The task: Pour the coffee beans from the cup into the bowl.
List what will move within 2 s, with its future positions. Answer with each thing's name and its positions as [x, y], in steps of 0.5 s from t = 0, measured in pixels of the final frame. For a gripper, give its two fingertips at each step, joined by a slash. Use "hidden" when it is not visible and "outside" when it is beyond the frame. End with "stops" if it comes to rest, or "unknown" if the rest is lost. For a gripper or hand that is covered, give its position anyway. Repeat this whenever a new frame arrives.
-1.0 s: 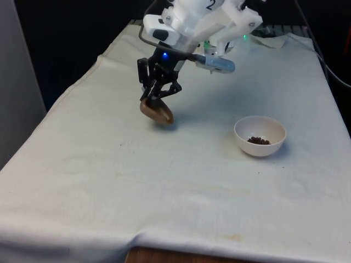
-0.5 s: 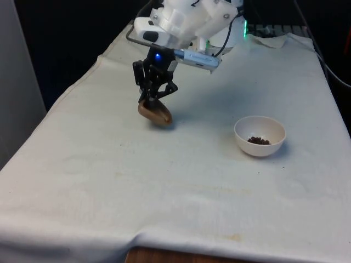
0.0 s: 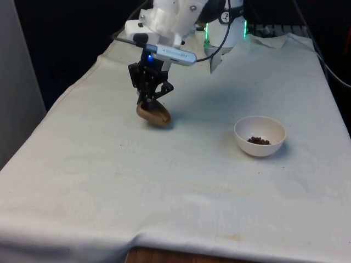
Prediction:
black robot gripper: [138, 106]/[146, 109] [138, 106]/[146, 109] [138, 107]/[145, 109] [141, 110]/[148, 112] [138, 107]/[155, 113]

